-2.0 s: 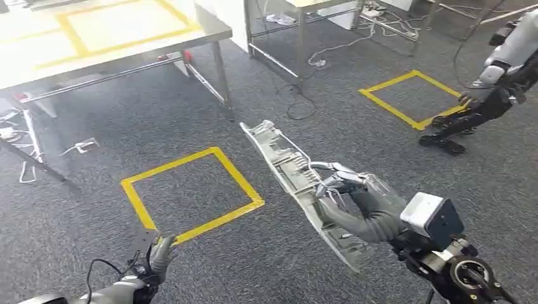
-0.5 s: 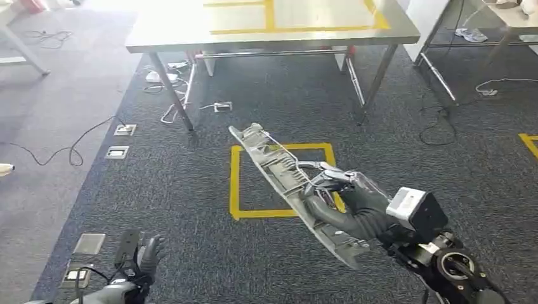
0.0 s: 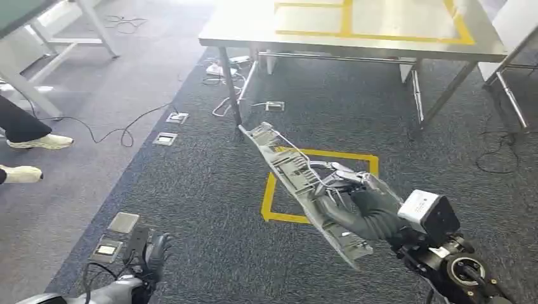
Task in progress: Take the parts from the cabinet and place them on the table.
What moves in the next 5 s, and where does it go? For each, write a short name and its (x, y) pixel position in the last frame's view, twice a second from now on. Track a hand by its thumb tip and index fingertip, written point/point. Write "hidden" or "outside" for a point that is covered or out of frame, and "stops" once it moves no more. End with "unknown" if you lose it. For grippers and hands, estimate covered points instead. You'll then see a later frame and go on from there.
grey wheel cover: (303, 192) (306, 189) (308, 191) (308, 192) (309, 191) (307, 193) (311, 193) (314, 195) (331, 188) (352, 179) (366, 172)
left robot hand: (164, 236)/(171, 235) (162, 238)/(169, 237) (162, 237)/(168, 237) (162, 237)/(169, 237) (163, 238)/(171, 238) (164, 236)/(170, 236) (164, 237)/(171, 236) (166, 236)/(173, 236) (170, 235)/(178, 235) (174, 234)/(183, 233) (175, 234)/(184, 233)
right robot hand: (320, 201)/(318, 189) (318, 196)/(317, 185) (319, 197)/(317, 185) (318, 198)/(317, 186) (317, 198)/(316, 186) (323, 202)/(320, 189) (322, 201)/(320, 189) (328, 199)/(326, 187) (345, 192)/(344, 179) (365, 183)/(364, 171) (378, 176)/(377, 164)

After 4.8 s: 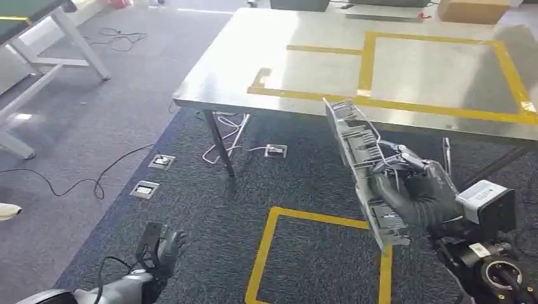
grey wheel cover: (365, 173) (367, 171) (369, 169) (372, 166) (404, 144) (436, 122) (458, 119) (484, 120) (499, 120) (483, 130) (483, 147)
left robot hand: (177, 233)/(186, 233) (172, 234)/(181, 233) (168, 235)/(176, 234) (164, 235)/(171, 235) (165, 234)/(173, 234) (167, 233)/(174, 232) (170, 235)/(177, 232) stops
right robot hand: (377, 177)/(376, 165) (380, 174)/(378, 162) (383, 170)/(381, 159) (386, 166)/(383, 155) (413, 145)/(411, 134) (440, 124)/(439, 112) (456, 117)/(457, 105) (482, 118)/(482, 107) (507, 118)/(513, 102) (494, 129)/(483, 113) (475, 145)/(463, 127)

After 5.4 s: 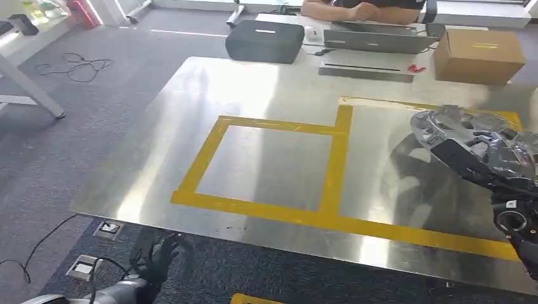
grey wheel cover: (483, 151) (468, 161) (468, 162) (468, 162) (467, 163) (467, 164) (470, 169) (461, 160) (450, 151) (434, 133) (438, 125)
right robot hand: (473, 151)/(471, 134) (483, 164)/(475, 139) (494, 163)/(487, 135) (506, 163)/(500, 131) (507, 180)/(496, 138) (507, 198)/(494, 135) (511, 204)/(504, 137) (512, 207)/(506, 140) (512, 210)/(506, 143) (509, 206)/(502, 139) (513, 205)/(507, 137)

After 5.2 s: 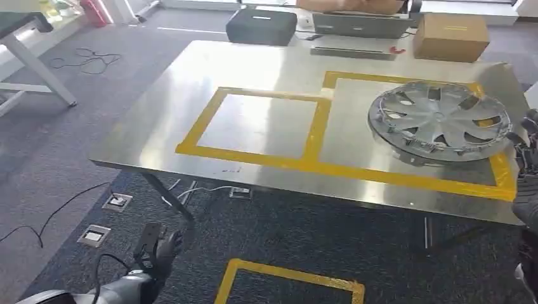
grey wheel cover: (439, 121) (432, 108) (443, 102) (450, 93) (446, 82) (441, 71) (443, 60) (437, 49) (438, 44) (411, 37) (366, 33)
left robot hand: (175, 234)/(182, 233) (169, 234)/(177, 232) (171, 233)/(179, 231) (168, 233)/(175, 233) (166, 233)/(173, 233) (165, 233)/(172, 233) (164, 234)/(170, 233) (162, 234)/(168, 233) (160, 235)/(166, 234) stops
right robot hand: (514, 205)/(509, 136) (507, 204)/(500, 135) (516, 207)/(510, 140) (517, 206)/(511, 140) (515, 203)/(510, 137) (516, 199)/(513, 131) (520, 196)/(518, 128) (517, 196)/(517, 127) (515, 199)/(513, 130) (512, 199)/(511, 131) (514, 205)/(516, 136)

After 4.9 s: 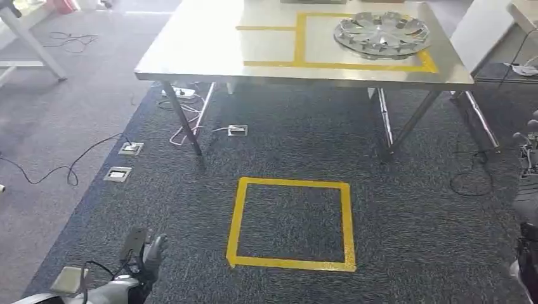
grey wheel cover: (382, 34) (305, 26) (258, 24) (191, 30) (129, 43) (66, 55) (4, 68) hidden hidden hidden hidden
left robot hand: (161, 237)/(166, 236) (156, 240)/(163, 240) (157, 246)/(163, 244) (162, 245)/(168, 246) (161, 246)/(167, 247) (159, 247)/(166, 248) (157, 249)/(165, 249) (159, 248)/(167, 250) (159, 246)/(167, 249) (166, 245)/(172, 246) (169, 242)/(176, 245)
right robot hand: (515, 203)/(516, 135) (510, 210)/(518, 141) (511, 218)/(517, 150) (499, 210)/(508, 143) (498, 215)/(506, 148) (497, 220)/(505, 153) (495, 225)/(504, 159) (495, 223)/(503, 156) (497, 226)/(499, 157) (505, 229)/(505, 158) (518, 229)/(527, 158)

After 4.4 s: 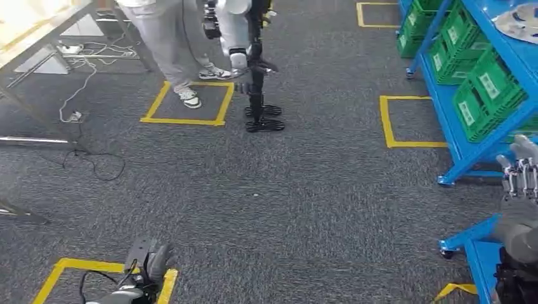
right robot hand: (503, 229)/(500, 158) (515, 229)/(522, 158) (522, 226)/(536, 157) (516, 220)/(533, 152) (504, 213)/(520, 143) (496, 209)/(511, 139) (494, 209)/(506, 139) (491, 210)/(500, 142) (490, 212)/(500, 145) (486, 209)/(494, 142) (482, 214)/(487, 147)

